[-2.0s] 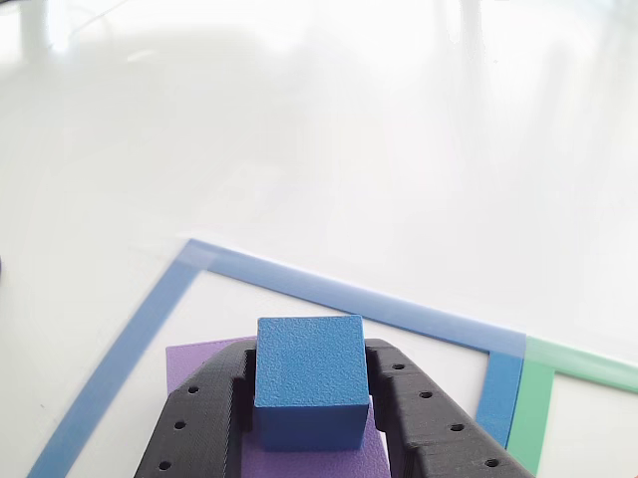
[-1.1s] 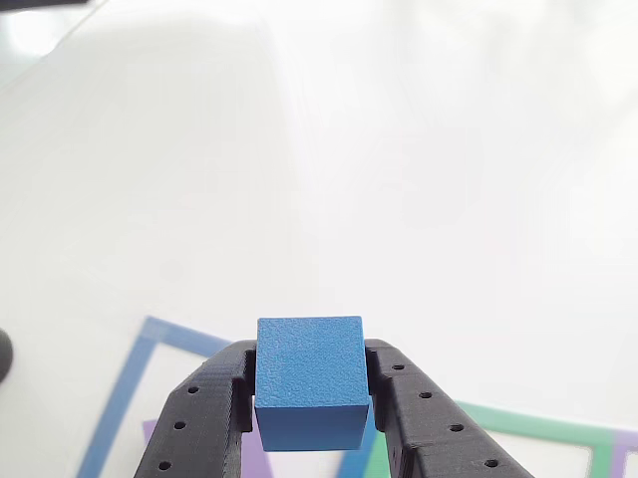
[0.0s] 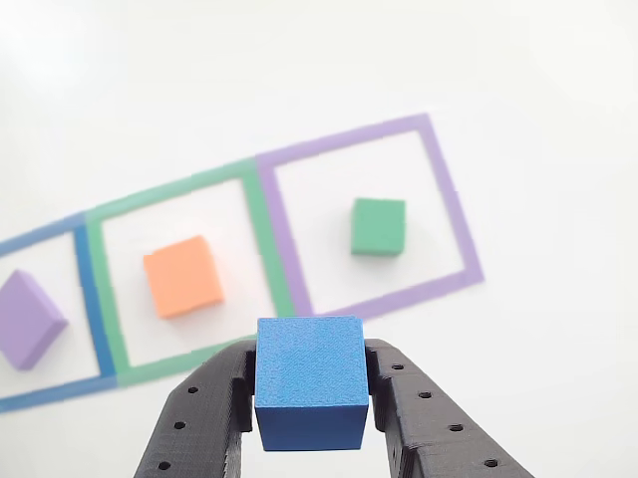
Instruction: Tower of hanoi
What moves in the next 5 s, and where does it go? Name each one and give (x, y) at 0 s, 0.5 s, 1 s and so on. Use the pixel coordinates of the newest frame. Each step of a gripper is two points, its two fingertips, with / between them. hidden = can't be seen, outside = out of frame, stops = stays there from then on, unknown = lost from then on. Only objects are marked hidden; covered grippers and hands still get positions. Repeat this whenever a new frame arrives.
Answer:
small blue cube: (311, 382) (311, 382) (311, 382) (311, 382) (311, 383) (311, 399) (311, 424) (367, 310) (423, 195) (478, 151) (531, 213)
orange block: (183, 277) (73, 381) (5, 476) hidden hidden hidden hidden hidden hidden (224, 197) (234, 265)
black robot gripper: (249, 343)/(371, 342) (249, 343)/(371, 342) (249, 343)/(371, 342) (249, 343)/(371, 342) (249, 343)/(371, 342) (207, 344)/(370, 342) (138, 348)/(368, 342) (205, 347)/(368, 342) (272, 347)/(368, 342) (270, 360)/(368, 342) (166, 394)/(368, 342)

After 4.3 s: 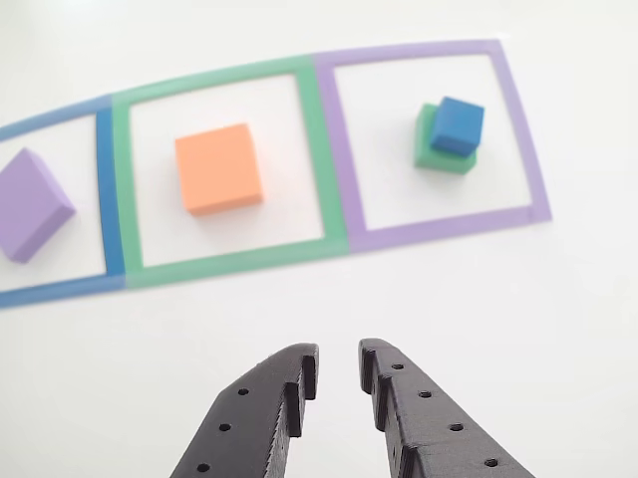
small blue cube: (457, 126) (510, 189) (563, 251) (616, 313) (634, 284) hidden hidden hidden hidden hidden hidden
orange block: (219, 169) (230, 238) (241, 306) (251, 374) (243, 354) (236, 357) (236, 364) (258, 357) (271, 359) (271, 369) (272, 368)
black robot gripper: (312, 347)/(368, 342) (208, 380)/(368, 342) (104, 414)/(368, 342) (0, 448)/(368, 342) (0, 446)/(368, 342) (0, 446)/(368, 342) (2, 438)/(368, 342) (15, 396)/(369, 342) (55, 363)/(369, 342) (112, 351)/(369, 342) (134, 348)/(370, 342)

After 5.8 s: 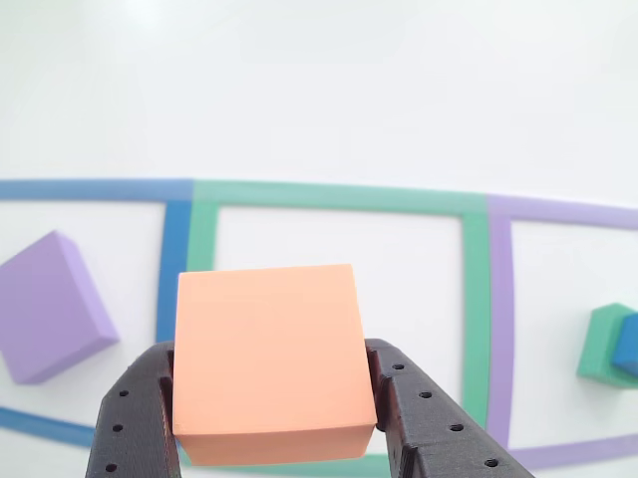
small blue cube: (636, 346) (636, 305) hidden hidden hidden hidden hidden hidden hidden hidden hidden
orange block: (273, 365) (273, 365) (273, 365) (273, 365) (273, 365) (273, 365) (273, 365) (273, 365) (273, 365) (262, 373) (266, 457)
black robot gripper: (168, 345)/(371, 342) (168, 345)/(371, 342) (168, 345)/(371, 342) (168, 345)/(371, 342) (168, 345)/(371, 342) (168, 345)/(371, 342) (168, 345)/(371, 342) (168, 345)/(371, 342) (168, 345)/(371, 342) (151, 347)/(368, 342) (118, 350)/(368, 342)

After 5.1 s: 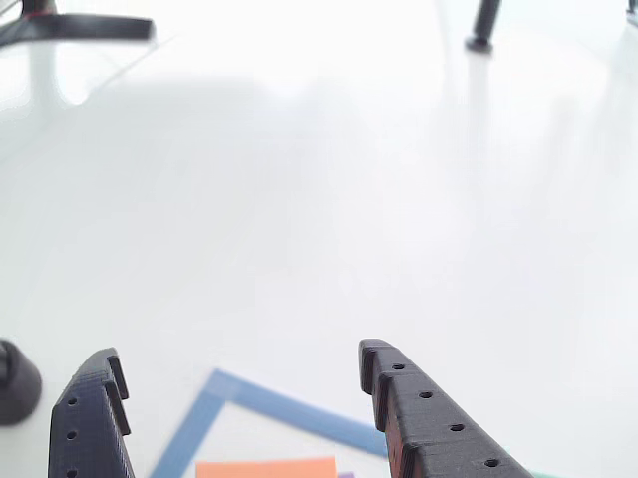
small blue cube: hidden (636, 448) (591, 372) (497, 289) (386, 272) (305, 327) (244, 337) (235, 356) (260, 362) (287, 367) (306, 367)
orange block: (267, 476) (269, 390) (216, 337) (100, 328) hidden hidden hidden hidden hidden hidden hidden
black robot gripper: (111, 351)/(368, 342) (254, 348)/(368, 342) (312, 347)/(368, 342) (307, 346)/(368, 342) (209, 344)/(368, 342) (74, 359)/(368, 342) (26, 369)/(368, 342) (26, 369)/(368, 342) (26, 369)/(368, 342) (27, 369)/(368, 342) (90, 358)/(368, 342)

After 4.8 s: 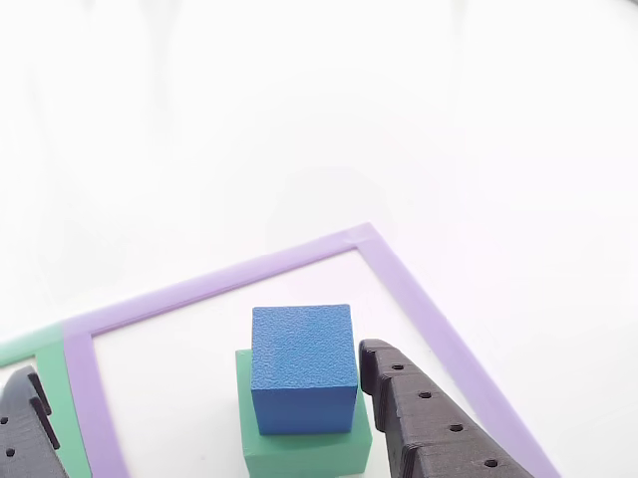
orange block: hidden hidden hidden hidden (3, 402) (20, 329) (36, 257) (31, 238) (0, 287) hidden hidden
black robot gripper: (29, 368)/(368, 342) (180, 344)/(368, 342) (251, 343)/(370, 342) (251, 343)/(370, 342) (251, 343)/(370, 342) (251, 343)/(370, 342) (251, 343)/(370, 342) (251, 343)/(370, 342) (247, 343)/(370, 342) (228, 343)/(369, 342) (209, 343)/(368, 342)

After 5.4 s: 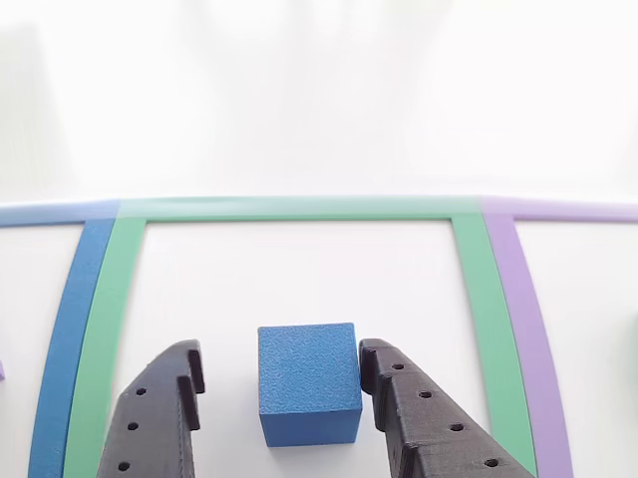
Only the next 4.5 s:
small blue cube: (309, 384) (273, 425) (206, 394) (142, 320) hidden hidden hidden hidden hidden hidden
black robot gripper: (193, 343)/(368, 342) (253, 343)/(368, 342) (299, 346)/(368, 342) (298, 346)/(368, 342) (231, 350)/(368, 342) (118, 358)/(368, 342) (39, 366)/(368, 342) (29, 368)/(368, 342) (36, 366)/(368, 342) (53, 361)/(368, 342)

